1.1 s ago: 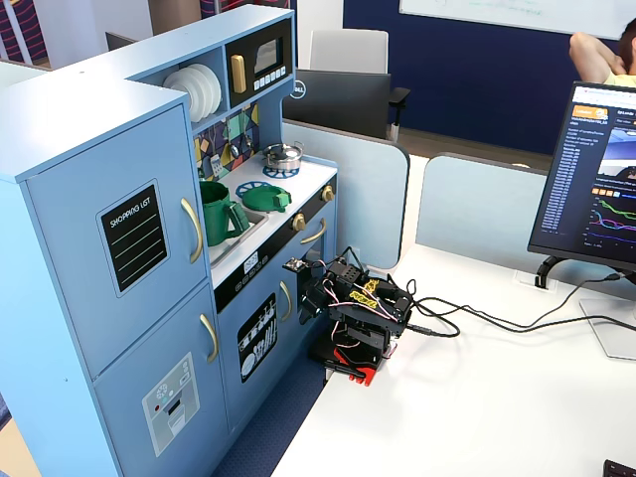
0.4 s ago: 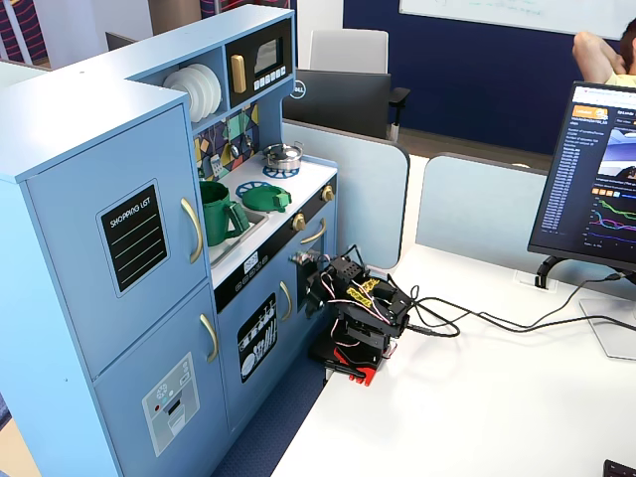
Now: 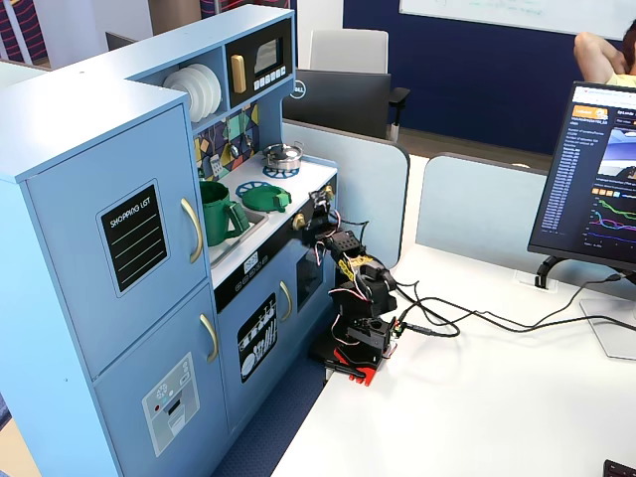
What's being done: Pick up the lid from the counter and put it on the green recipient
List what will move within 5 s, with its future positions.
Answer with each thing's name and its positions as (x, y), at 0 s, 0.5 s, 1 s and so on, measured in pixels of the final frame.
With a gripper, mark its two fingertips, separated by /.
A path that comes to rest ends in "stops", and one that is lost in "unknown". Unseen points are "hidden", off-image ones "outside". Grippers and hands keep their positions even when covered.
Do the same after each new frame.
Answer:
green lid: (265, 199) (265, 199) (265, 199) (261, 197) (248, 187) (230, 172) (217, 179) (210, 187) stops
black robot gripper: (298, 240)/(301, 236) (276, 210)/(281, 208) (264, 205)/(281, 197) (267, 200)/(276, 195) (259, 189)/(266, 184) (244, 174)/(251, 168) (230, 179)/(238, 173) (220, 185)/(229, 179) (216, 187)/(228, 178) (218, 192)/(237, 180) (247, 220)/(266, 208)

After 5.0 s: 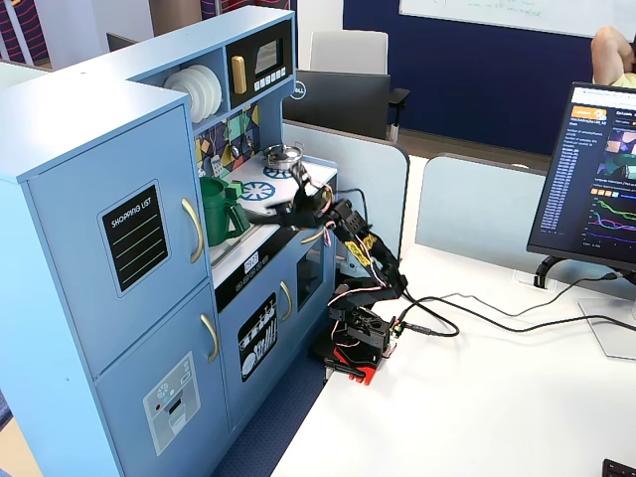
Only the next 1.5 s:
black robot gripper: (247, 220)/(266, 208) (298, 310)/(301, 305) (301, 324)/(303, 321) (301, 322)/(303, 319)

